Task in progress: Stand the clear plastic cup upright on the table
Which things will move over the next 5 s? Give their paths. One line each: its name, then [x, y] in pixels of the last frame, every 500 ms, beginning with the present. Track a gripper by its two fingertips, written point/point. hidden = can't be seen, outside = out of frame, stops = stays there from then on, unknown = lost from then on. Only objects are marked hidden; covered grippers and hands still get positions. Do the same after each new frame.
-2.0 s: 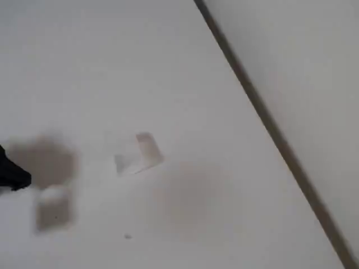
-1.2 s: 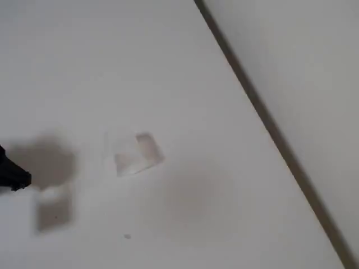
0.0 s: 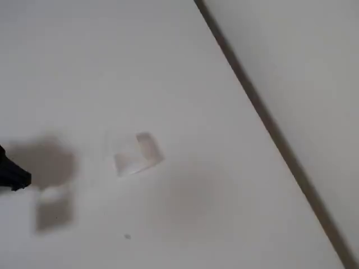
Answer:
clear plastic cup: [127, 154] [127, 154] [127, 154] [127, 154] [127, 154] [127, 154] [135, 149] [143, 145] [116, 139] [79, 135] [89, 143]
black robot gripper: [30, 177]/[28, 183] [34, 176]/[30, 183] [37, 175]/[31, 183] [49, 171]/[39, 180] [99, 151]/[74, 161] [149, 131]/[108, 142] [154, 126]/[116, 150] [160, 122]/[125, 157] [131, 118]/[114, 157] [89, 118]/[97, 156] [94, 124]/[106, 166]

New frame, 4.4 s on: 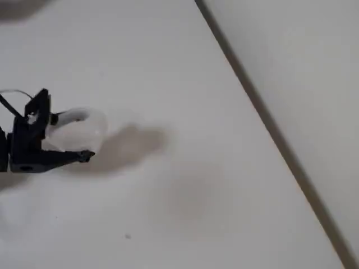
clear plastic cup: [77, 134] [87, 141] [97, 149] [107, 156] stops
black robot gripper: [88, 117]/[95, 154] [93, 123]/[104, 164] [98, 129]/[114, 174] [103, 134]/[123, 184] [75, 111]/[93, 173] [48, 87]/[63, 162] [37, 129]/[42, 166] [32, 164]/[31, 170] stops

